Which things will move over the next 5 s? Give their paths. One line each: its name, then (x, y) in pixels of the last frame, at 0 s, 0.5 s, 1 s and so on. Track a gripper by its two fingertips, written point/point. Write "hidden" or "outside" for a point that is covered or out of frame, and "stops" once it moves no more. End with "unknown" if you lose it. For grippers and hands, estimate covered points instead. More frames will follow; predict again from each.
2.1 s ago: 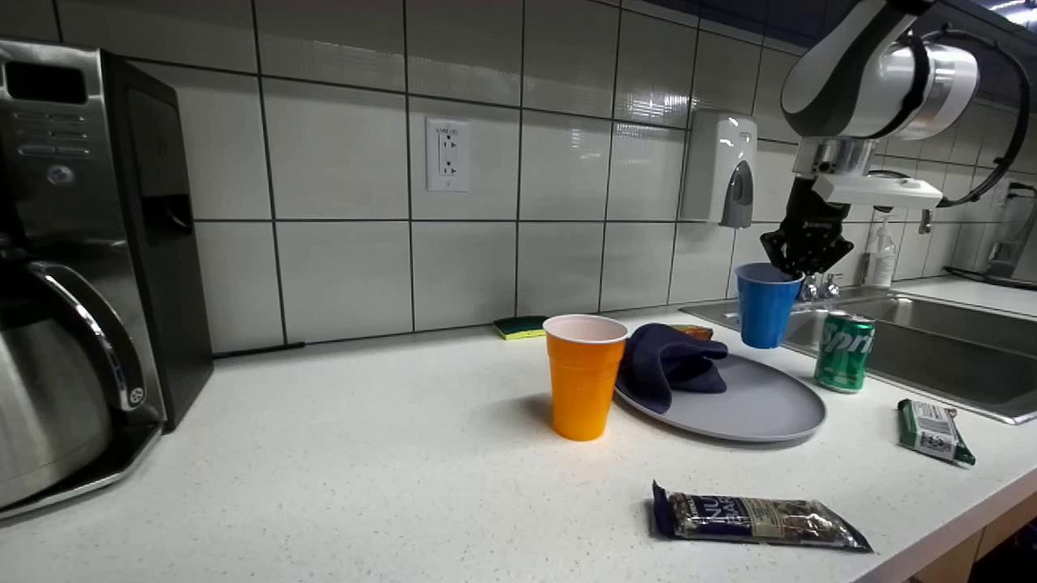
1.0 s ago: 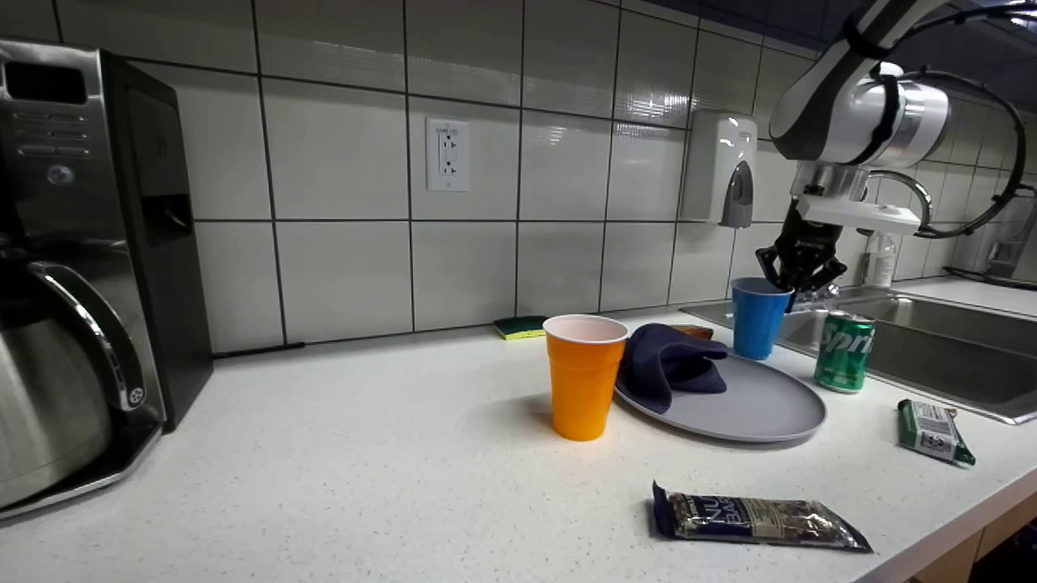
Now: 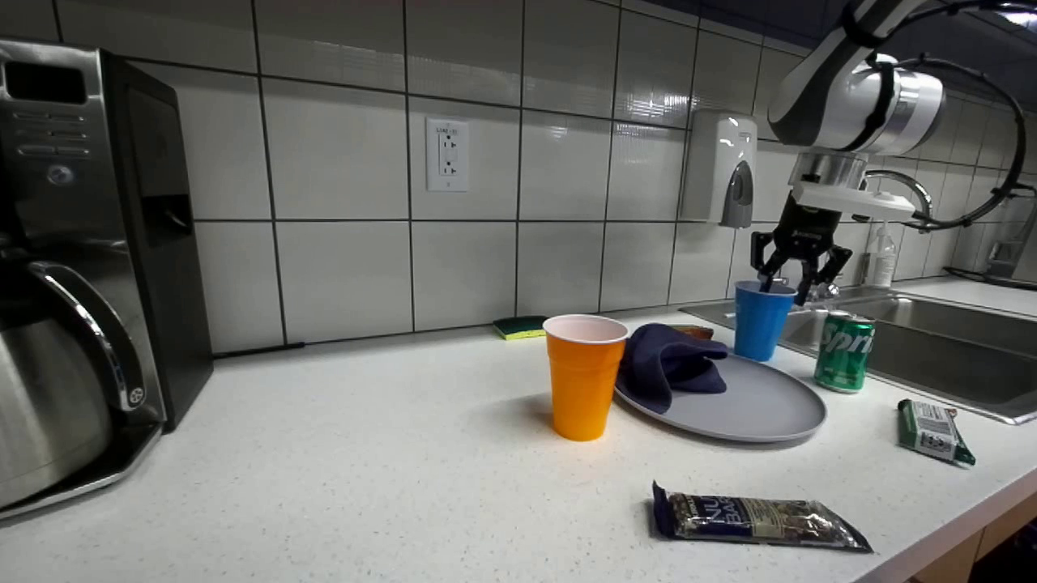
gripper: (798, 304)/(766, 299) (811, 293)/(757, 283) (801, 286)/(748, 280) (778, 284)/(726, 278) (750, 291)/(699, 286) (721, 304)/(670, 298) (720, 310)/(668, 304) (711, 318)/(659, 311) (707, 337)/(654, 330) (710, 354)/(656, 349) (704, 357)/(658, 354)

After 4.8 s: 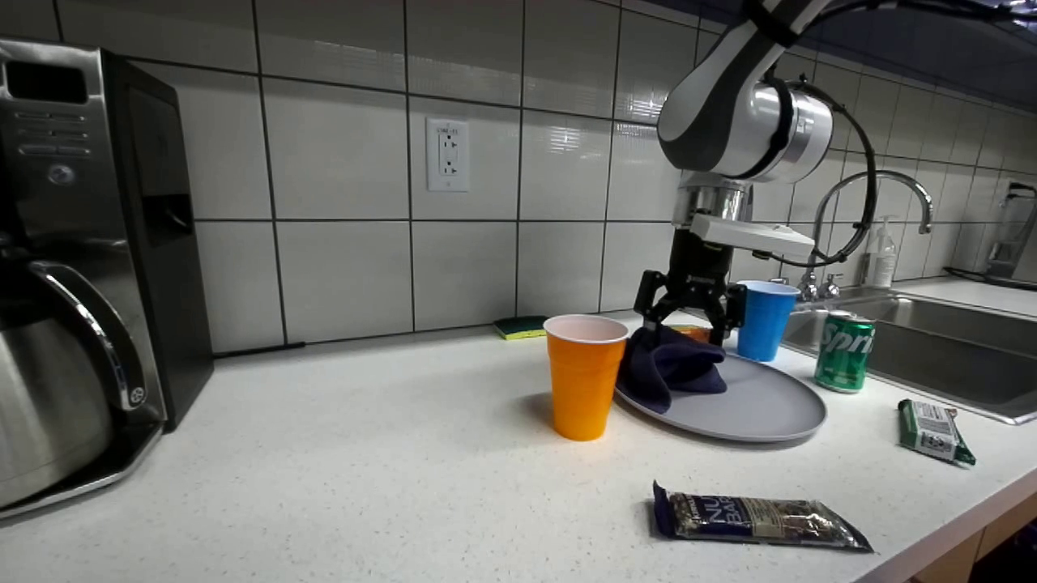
dark blue cloth: (666, 366) (666, 366) (662, 354) (655, 336) (641, 322) (623, 315) (601, 319) (579, 327) (565, 338) (557, 348) (550, 354)
gripper: (710, 356)/(656, 351) (694, 361)/(667, 359) (684, 361)/(678, 361) (679, 323)/(673, 323) (664, 294)/(658, 294) (648, 292)/(643, 292) (625, 291)/(620, 290) (602, 301)/(597, 301) (591, 321)/(586, 321) (587, 329)/(581, 328) (601, 328)/(569, 324)

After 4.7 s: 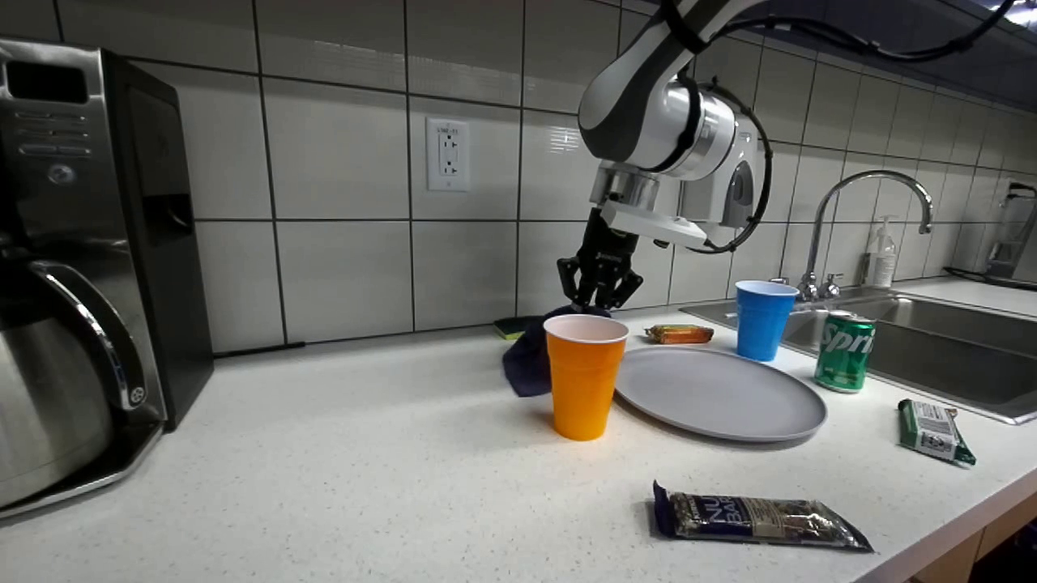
gripper: (591, 331)/(578, 329) (607, 324)/(567, 320) (637, 314)/(589, 310) (672, 309)/(624, 311) (674, 309)/(626, 310) (683, 315)/(630, 315) (693, 320)/(638, 315) (701, 325)/(651, 316) (698, 324)/(654, 313) (708, 320)/(666, 310) (717, 324)/(677, 313)

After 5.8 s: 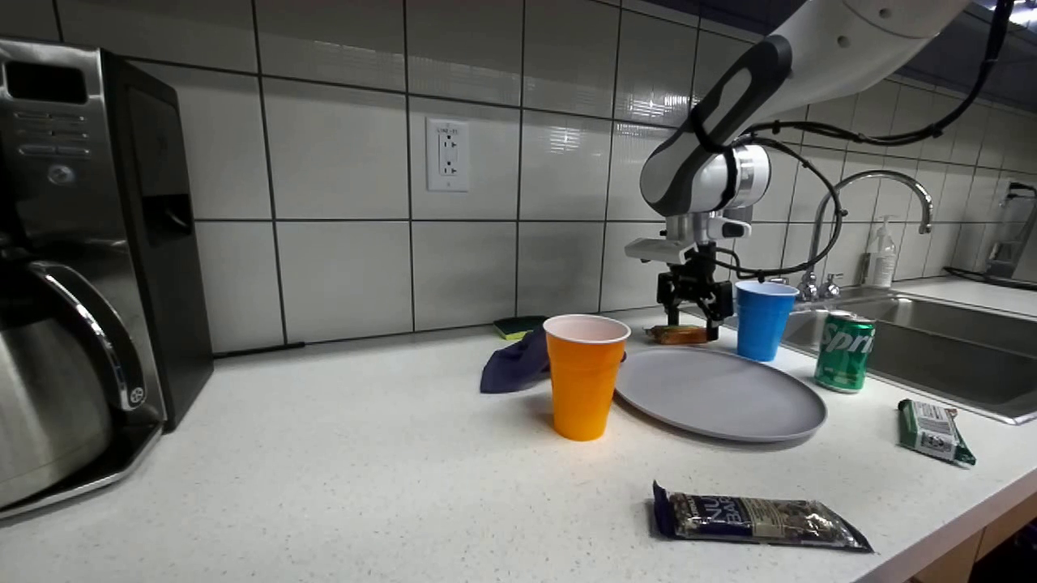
orange snack bar: (679, 334) (687, 337) (684, 334) (665, 322) (646, 314) (646, 327) (647, 340) (651, 349) (652, 357) stops
gripper: (713, 340)/(675, 329) (701, 341)/(683, 336) (697, 337)/(680, 332) (678, 325)/(661, 320) (660, 317)/(642, 313) (660, 332)/(641, 329) (660, 340)/(639, 337) (666, 351)/(644, 348) (685, 345)/(639, 342) (705, 326)/(646, 325) (728, 315)/(660, 316)

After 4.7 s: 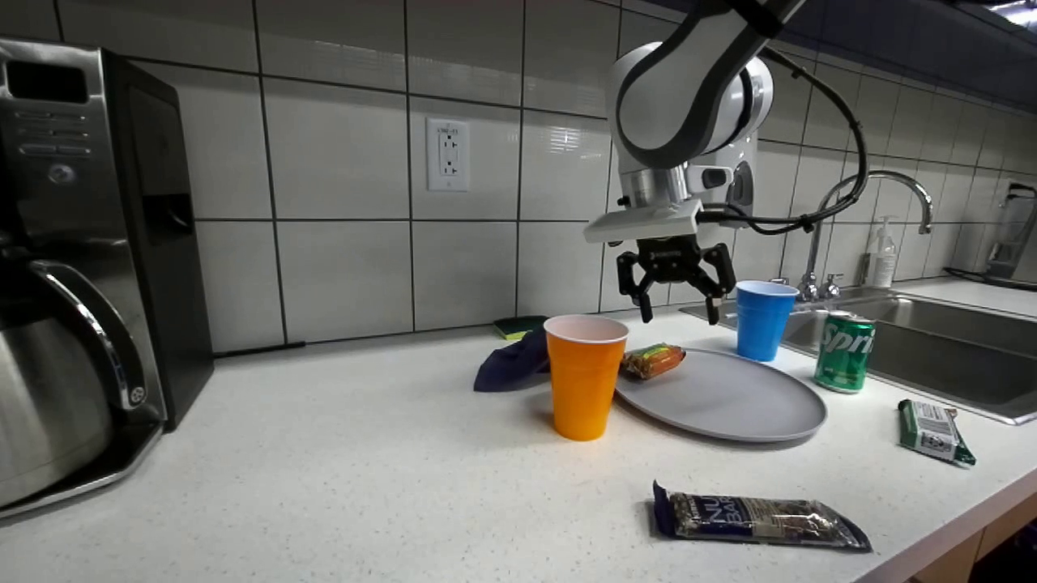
gripper: (712, 321)/(650, 321) (737, 313)/(666, 314) (769, 307)/(690, 308) (825, 315)/(739, 315) (853, 329)/(764, 329) (852, 329)/(763, 329) (859, 328)/(769, 328) (893, 327)/(798, 326) (922, 341)/(824, 339) (939, 353)/(840, 347) (953, 371)/(852, 362)

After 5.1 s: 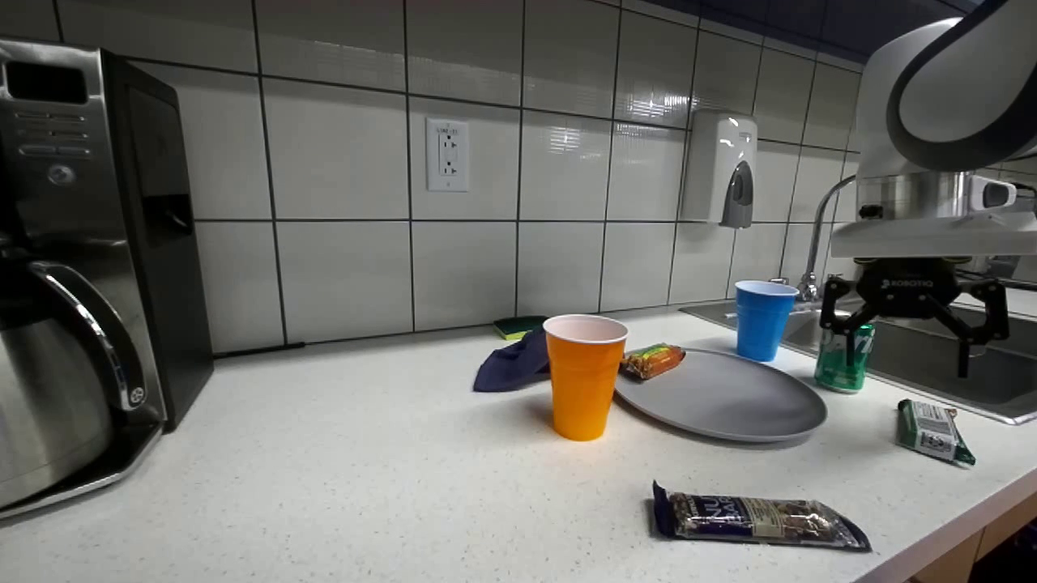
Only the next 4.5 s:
green and white snack bar: (933, 431) (933, 431) (933, 431) (933, 431) (933, 431) (933, 431) (925, 429) (919, 423) (905, 407) (880, 385)
gripper: (955, 373)/(854, 365) (966, 392)/(865, 381) (974, 411)/(872, 399) (981, 422)/(879, 410) (984, 427)/(881, 414) (978, 432)/(886, 420) (943, 428)/(901, 422) (940, 428)/(898, 422) (925, 408)/(884, 402) (898, 387)/(858, 381)

